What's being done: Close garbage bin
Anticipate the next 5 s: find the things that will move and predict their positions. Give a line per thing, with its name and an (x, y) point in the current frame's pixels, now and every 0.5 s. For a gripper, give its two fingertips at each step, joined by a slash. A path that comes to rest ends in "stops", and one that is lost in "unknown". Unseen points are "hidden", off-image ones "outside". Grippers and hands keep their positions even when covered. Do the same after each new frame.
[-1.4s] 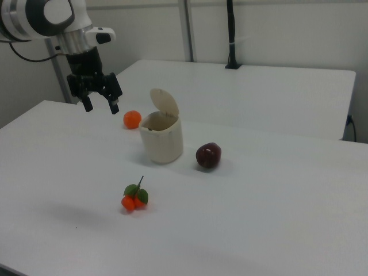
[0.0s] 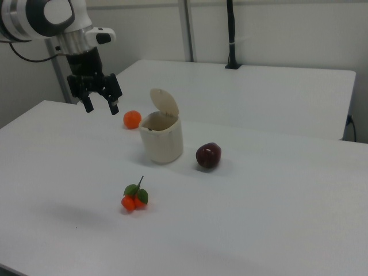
cream garbage bin lid: (164, 102) (164, 102) (164, 102) (164, 102) (164, 102) (164, 102) (164, 102) (164, 102) (164, 105) (162, 110) (161, 115)
gripper: (117, 114)/(93, 112) (111, 118)/(102, 117) (108, 117)/(108, 117) (123, 109)/(123, 109) (142, 94)/(142, 94) (160, 83)/(160, 83) (167, 83)/(167, 83) (167, 84)/(167, 84) (166, 86)/(166, 86) (165, 94)/(165, 94) (156, 112)/(156, 112)

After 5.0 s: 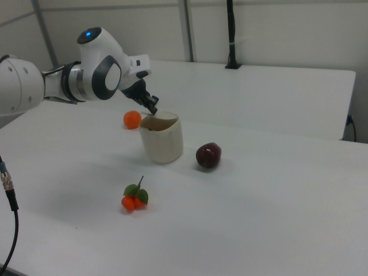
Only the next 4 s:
gripper: (156, 112)/(156, 112) (154, 120)/(154, 120) (154, 124)/(154, 124) (154, 125)/(154, 125) (154, 125)/(154, 125) (147, 119)/(147, 119) (114, 117)/(114, 117) (102, 111)/(100, 111) (111, 113)/(90, 112)

